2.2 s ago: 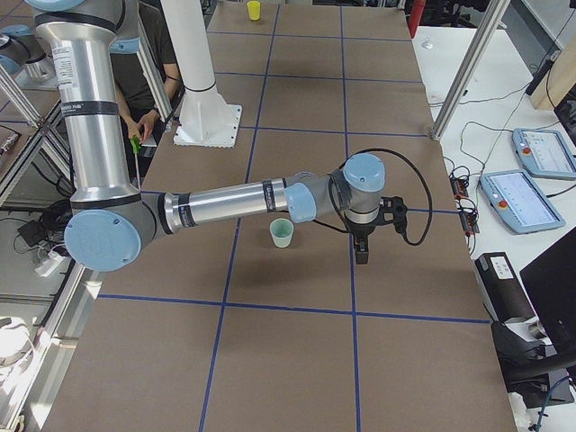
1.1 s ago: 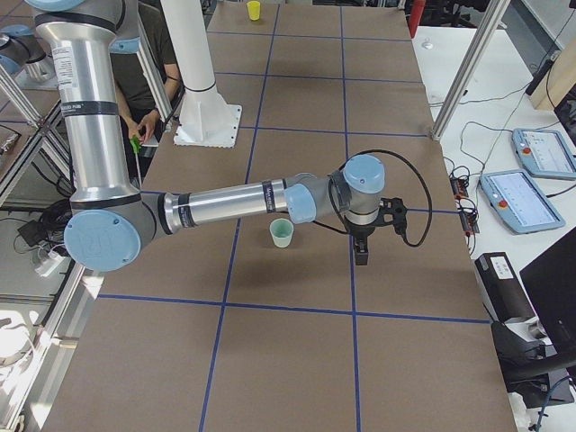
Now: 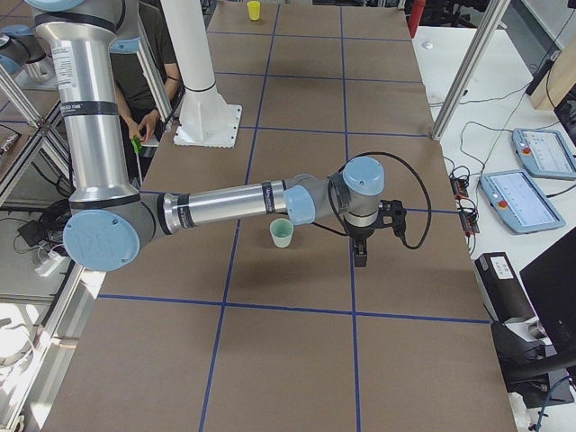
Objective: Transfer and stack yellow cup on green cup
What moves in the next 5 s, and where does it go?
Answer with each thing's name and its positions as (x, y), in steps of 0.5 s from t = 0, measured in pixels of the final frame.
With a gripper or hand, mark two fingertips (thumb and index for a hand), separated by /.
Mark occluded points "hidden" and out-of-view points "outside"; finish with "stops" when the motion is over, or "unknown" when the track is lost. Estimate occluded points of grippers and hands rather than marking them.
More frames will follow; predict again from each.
second person's hand: outside outside outside outside outside (563, 19)/(567, 29) (554, 16)/(559, 25) (547, 14)/(553, 24) (543, 15)/(551, 26) stops
robot's left gripper: outside outside outside/(333, 7) (322, 10)/(327, 19) (304, 20)/(314, 29) (290, 14)/(303, 21) (273, 12)/(287, 16) (264, 10)/(278, 11) (258, 14)/(271, 14) (253, 14)/(266, 13) (252, 11)/(264, 11)
robot's right gripper: (356, 234)/(358, 263) (355, 237)/(357, 266) (355, 233)/(358, 262) (354, 234)/(357, 262) (353, 235)/(356, 263) (351, 233)/(356, 261) (346, 228)/(351, 255) (343, 224)/(349, 250) (342, 222)/(349, 247) (342, 220)/(351, 245) (343, 217)/(352, 242)

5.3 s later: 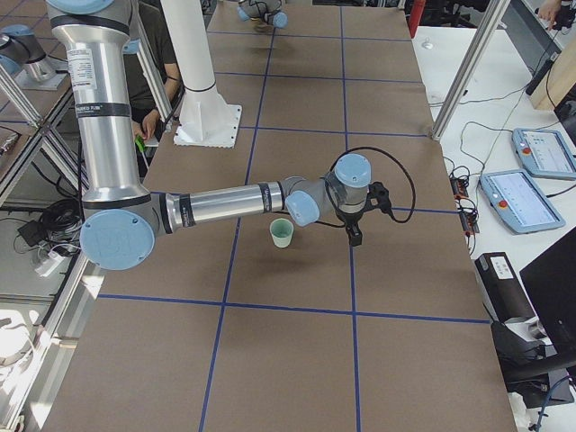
robot's left gripper: (251, 11)/(264, 10) (249, 12)/(261, 10) (247, 10)/(259, 9) (246, 10)/(258, 8) (246, 10)/(258, 8) (247, 9)/(256, 7) outside outside outside outside outside/(329, 4)

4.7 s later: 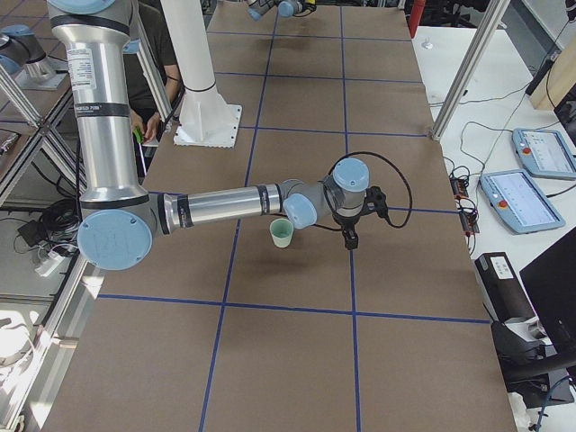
yellow cup: hidden hidden (369, 26) (366, 54) (364, 82) (354, 102) (344, 114) (342, 116) (343, 117) (349, 116) (355, 114)
human hand on the left: (142, 128)/(139, 134) (141, 120)/(139, 126) (140, 113)/(139, 119) (140, 114)/(139, 120) (140, 115)/(139, 121) outside outside outside outside outside (144, 134)/(140, 141)
robot's left gripper: outside/(315, 2) (338, 6)/(346, 11) (369, 27)/(376, 31) (382, 51)/(386, 58) (373, 82)/(372, 91) (360, 104)/(353, 111) (345, 122)/(335, 129) (346, 125)/(334, 134) (355, 120)/(343, 130) (362, 115)/(350, 125) (360, 116)/(348, 126)
robot's right gripper: (340, 220)/(348, 245) (340, 228)/(347, 253) (345, 220)/(350, 246) (347, 218)/(352, 243) (348, 216)/(352, 242) (351, 207)/(356, 233) (357, 194)/(360, 220) (361, 176)/(363, 201) (363, 136)/(362, 159) (357, 117)/(357, 139) (351, 112)/(351, 135)

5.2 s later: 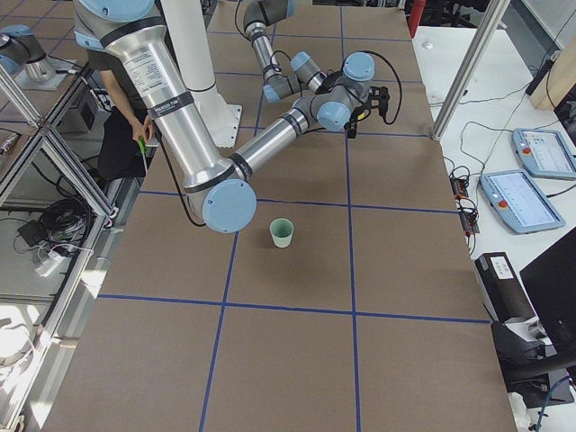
yellow cup: (356, 113) hidden hidden (347, 118) (347, 118) (347, 118) (347, 114) (353, 110) (356, 118) (339, 149) (322, 179)
robot's left gripper: (359, 117)/(348, 126) (357, 118)/(345, 127) (356, 118)/(345, 128) (357, 118)/(345, 127) (357, 118)/(345, 127) (357, 117)/(344, 127) (355, 114)/(339, 127) (356, 113)/(340, 126) (360, 110)/(345, 123) (377, 98)/(365, 112) (389, 82)/(385, 93)
robot's right gripper: (351, 113)/(350, 136) (352, 116)/(351, 138) (353, 113)/(351, 133) (352, 115)/(350, 131) (350, 117)/(349, 127) (349, 120)/(349, 121) (351, 115)/(351, 116) (350, 115)/(350, 116) (351, 127)/(351, 128) (342, 155)/(342, 156) (328, 190)/(328, 191)

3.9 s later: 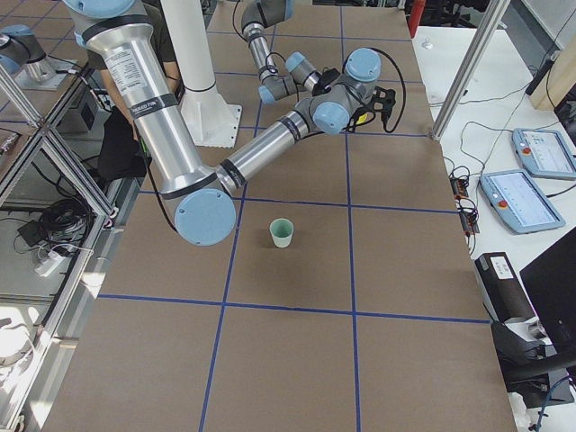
yellow cup: (358, 114) (341, 145) (324, 175) (308, 205) (294, 214) (291, 216) (289, 217) (288, 219) (287, 221) (285, 224) (283, 227)
robot's left gripper: (359, 111)/(344, 124) (375, 100)/(362, 114) (389, 83)/(384, 95) (388, 66)/(386, 76) (375, 60)/(374, 69) (369, 59)/(369, 68) (369, 59)/(368, 68) (368, 59)/(367, 68) (366, 60)/(366, 68) (365, 60)/(364, 67) (350, 49)/(347, 56)
robot's right gripper: (352, 124)/(351, 125) (343, 152)/(343, 153) (332, 184)/(332, 185) (306, 211)/(306, 212) (293, 219)/(293, 220) (290, 221)/(290, 222) (289, 221)/(289, 222) (289, 221)/(288, 222) (287, 223)/(287, 224) (287, 223)/(287, 229) (303, 208)/(301, 231)

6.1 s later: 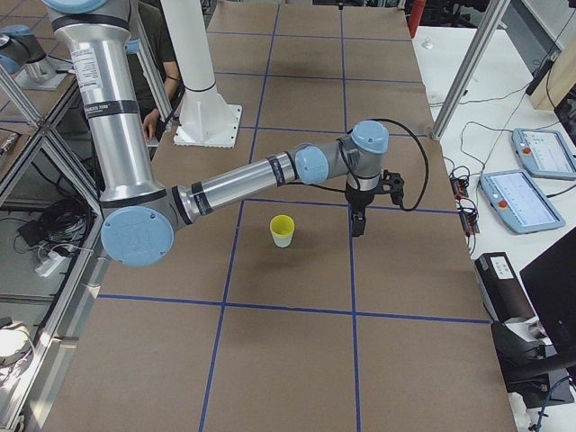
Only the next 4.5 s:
robot's right gripper: (353, 210)/(355, 235) (353, 210)/(355, 234) (351, 211)/(354, 236) (351, 213)/(353, 237) (351, 212)/(354, 237) (350, 212)/(353, 237) (349, 217)/(351, 242) (349, 219)/(351, 243) (350, 224)/(350, 250) (349, 227)/(348, 253)

